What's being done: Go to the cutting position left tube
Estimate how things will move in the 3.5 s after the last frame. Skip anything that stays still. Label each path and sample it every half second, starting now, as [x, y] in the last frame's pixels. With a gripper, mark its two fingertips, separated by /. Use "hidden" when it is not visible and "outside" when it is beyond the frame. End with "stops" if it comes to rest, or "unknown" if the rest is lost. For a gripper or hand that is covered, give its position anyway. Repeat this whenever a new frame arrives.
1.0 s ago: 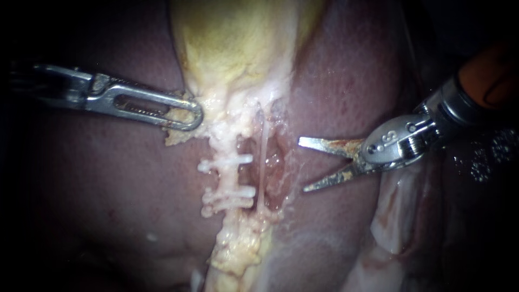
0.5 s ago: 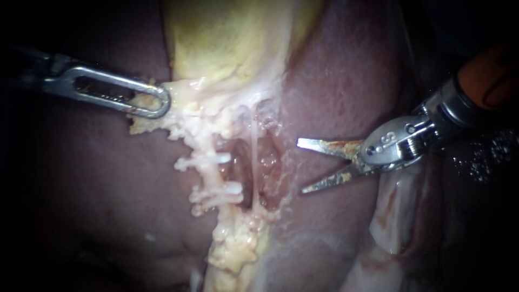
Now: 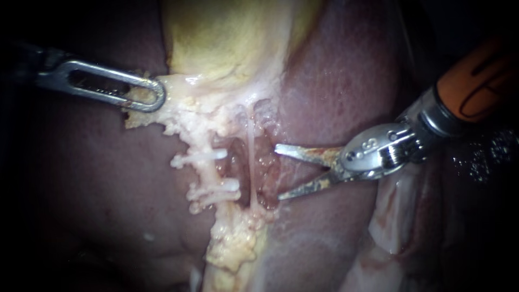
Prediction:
pale duct with white clips: [206, 164] [206, 164] [207, 164] [207, 164] [207, 164] [204, 165] [200, 167] [194, 178]
right gripper: [275, 148]/[278, 197] [259, 149]/[260, 195] [242, 150]/[242, 192] [222, 162]/[227, 202] [202, 165]/[206, 205] [177, 165]/[182, 203] [162, 165]/[166, 205] [150, 184]/[156, 227]

